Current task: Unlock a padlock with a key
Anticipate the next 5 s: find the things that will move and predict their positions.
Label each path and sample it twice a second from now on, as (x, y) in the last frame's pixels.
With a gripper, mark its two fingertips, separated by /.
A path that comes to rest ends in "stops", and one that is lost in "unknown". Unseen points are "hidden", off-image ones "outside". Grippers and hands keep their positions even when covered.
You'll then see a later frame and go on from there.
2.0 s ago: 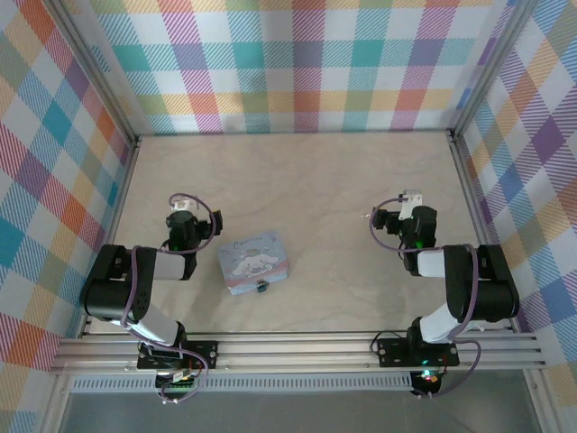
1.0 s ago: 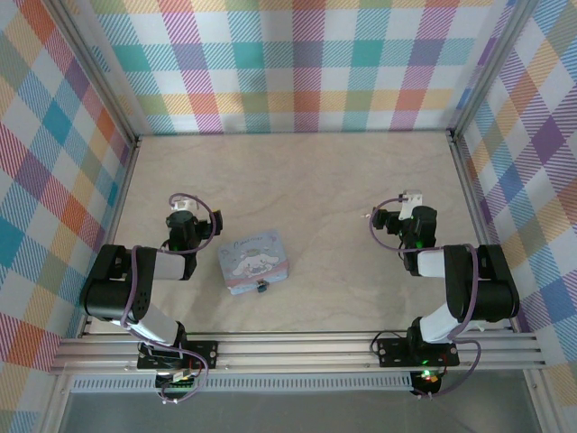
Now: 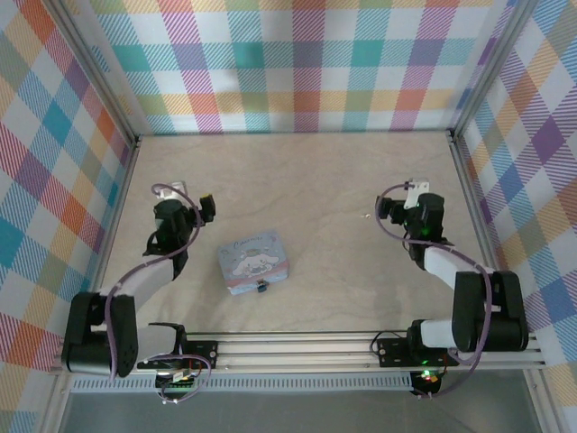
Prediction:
robot's left gripper: (171, 199)/(204, 196) (187, 197)/(215, 186) (230, 209)/(256, 201) (238, 206)/(264, 199) (239, 206)/(265, 198) (238, 206)/(265, 199) (239, 204)/(266, 197) (239, 205)/(266, 198) (239, 202)/(266, 195) (242, 204)/(266, 191) (260, 210)/(274, 185)
robot's right gripper: (387, 194)/(418, 195) (382, 193)/(411, 197) (367, 212)/(389, 213) (361, 214)/(379, 212) (363, 213)/(376, 212) (364, 213)/(374, 212) (365, 213)/(374, 212) (368, 213)/(372, 213) (369, 214)/(369, 214) (361, 197)/(361, 197) (337, 184)/(337, 184)

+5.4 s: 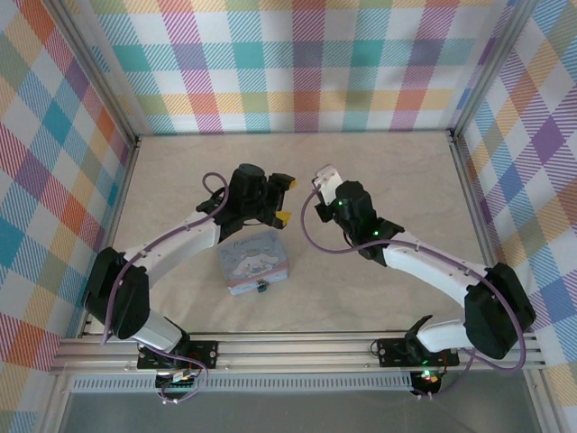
robot's left gripper: (290, 210)/(296, 184) (298, 204)/(301, 185) (303, 204)/(304, 192) (304, 199)/(304, 195) (301, 196)/(301, 196) (296, 178)/(296, 178) (308, 163)/(308, 163) stops
robot's right gripper: (324, 182)/(324, 182) (315, 187)/(316, 187) (311, 189)/(311, 189) (309, 190)/(309, 190) (309, 197)/(313, 194) (330, 190)/(342, 185) (317, 185)/(321, 185) (316, 177)/(317, 176) (311, 178)/(312, 178) stops

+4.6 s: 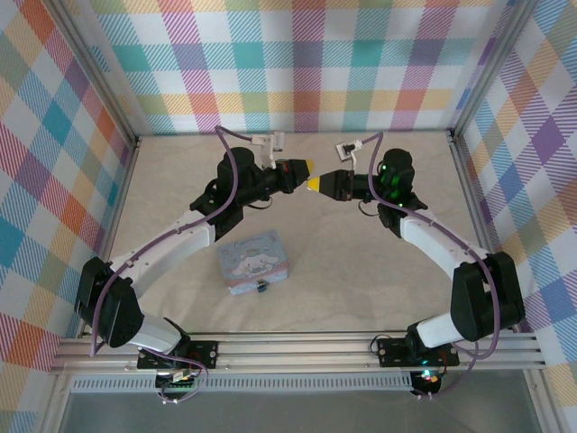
small silver key: (308, 180) (308, 181) (307, 181) (309, 186) (312, 190) (312, 191) (313, 191) (314, 192) (317, 198) (317, 205) (309, 209)
light blue cartoon tin box: (253, 262) (253, 262) (253, 262) (253, 262) (254, 262) (255, 262) (256, 262) (267, 254) (289, 230) (297, 217) (297, 217)
small blue padlock: (261, 287) (261, 287) (261, 287) (261, 287) (262, 287) (262, 287) (263, 287) (271, 279) (287, 253) (290, 239) (290, 239)
robot's left gripper: (312, 162)/(313, 162) (311, 163)/(312, 163) (311, 163)/(311, 163) (289, 162)/(305, 163) (211, 210)/(239, 199) (198, 258)/(222, 239) (215, 262)/(234, 246) (235, 249)/(252, 238) (265, 212)/(283, 205) (275, 196)/(294, 191) (251, 190)/(275, 187)
robot's right gripper: (308, 179)/(308, 179) (308, 179)/(308, 179) (308, 179)/(308, 179) (311, 185)/(311, 185) (316, 190)/(316, 190) (317, 192)/(317, 192) (317, 191)/(317, 191) (317, 192)/(317, 192) (321, 198)/(321, 198) (321, 203)/(321, 203) (313, 208)/(313, 208)

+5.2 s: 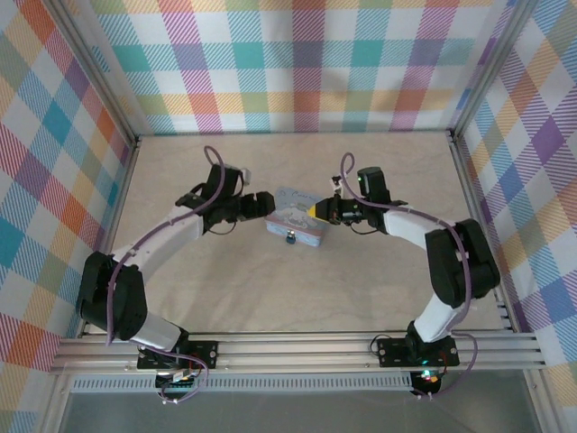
small silver key: (307, 210) (303, 207) (304, 208) (305, 209) (305, 209) (306, 209) (306, 209) (309, 206) (319, 212) (328, 231) (330, 248)
light blue cartoon tin box: (297, 217) (297, 217) (297, 217) (297, 217) (297, 217) (298, 217) (300, 216) (303, 216) (309, 216) (311, 215) (313, 214)
robot's left gripper: (250, 207)/(273, 205) (279, 230)/(299, 232) (284, 235)/(303, 238) (285, 240)/(303, 247) (287, 238)/(302, 245) (289, 236)/(301, 242) (291, 236)/(299, 240) (299, 238)/(304, 241) (302, 238)/(307, 240) (309, 235)/(314, 236) (314, 232)/(320, 232)
robot's right gripper: (310, 210)/(310, 210) (306, 207)/(306, 207) (308, 211)/(308, 211) (308, 211)/(308, 211) (308, 211)/(308, 211) (308, 212)/(308, 212) (308, 212)/(308, 212) (311, 209)/(311, 209) (323, 205)/(323, 205) (334, 231)/(334, 231) (335, 248)/(335, 248)

